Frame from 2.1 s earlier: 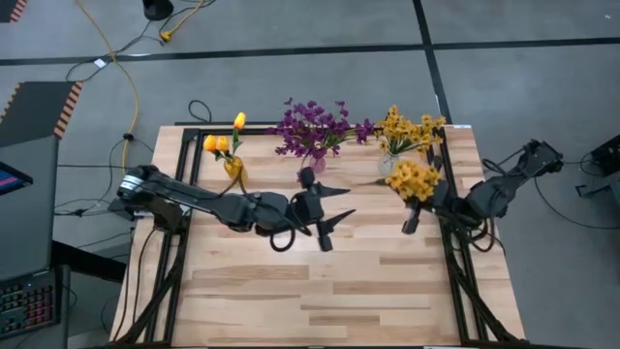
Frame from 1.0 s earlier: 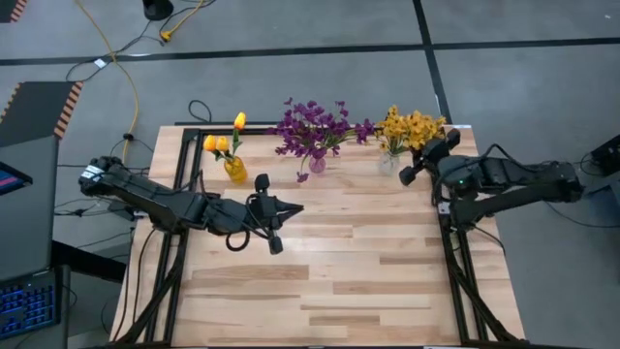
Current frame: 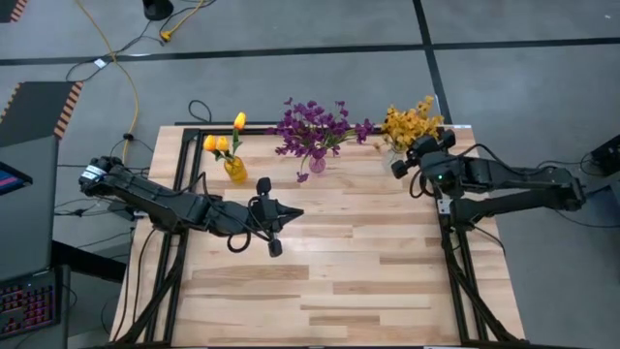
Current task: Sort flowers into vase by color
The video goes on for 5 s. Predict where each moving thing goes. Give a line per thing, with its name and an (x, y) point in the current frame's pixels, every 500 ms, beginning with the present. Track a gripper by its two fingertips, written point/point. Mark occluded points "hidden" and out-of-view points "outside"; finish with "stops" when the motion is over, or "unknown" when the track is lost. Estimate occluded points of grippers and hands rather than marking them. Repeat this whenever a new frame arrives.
yellow flower bunch: (413, 127) (411, 128) (410, 129) (409, 132) (408, 135) (407, 137) (406, 139) stops
robot's left gripper: (303, 212)/(303, 212) (304, 213)/(304, 213) (304, 213)/(304, 213) (297, 207)/(297, 207) (283, 200)/(283, 200) (261, 190)/(261, 190) (251, 191)/(251, 191) (237, 192)/(237, 192) stops
robot's right gripper: (404, 137)/(407, 135) (402, 140)/(405, 138) (398, 142)/(401, 140) (395, 145)/(400, 142) (394, 153)/(404, 146) (396, 157)/(405, 149) (397, 156)/(407, 148) (396, 161)/(409, 150) (403, 173)/(414, 161) (412, 176)/(423, 163) (420, 176)/(429, 164)

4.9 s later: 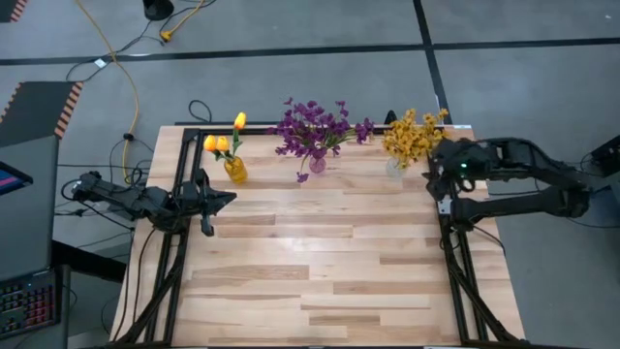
robot's right gripper: (422, 176)/(432, 164) (392, 183)/(396, 168) (390, 194)/(392, 179) (394, 198)/(394, 184) (389, 195)/(390, 181) stops

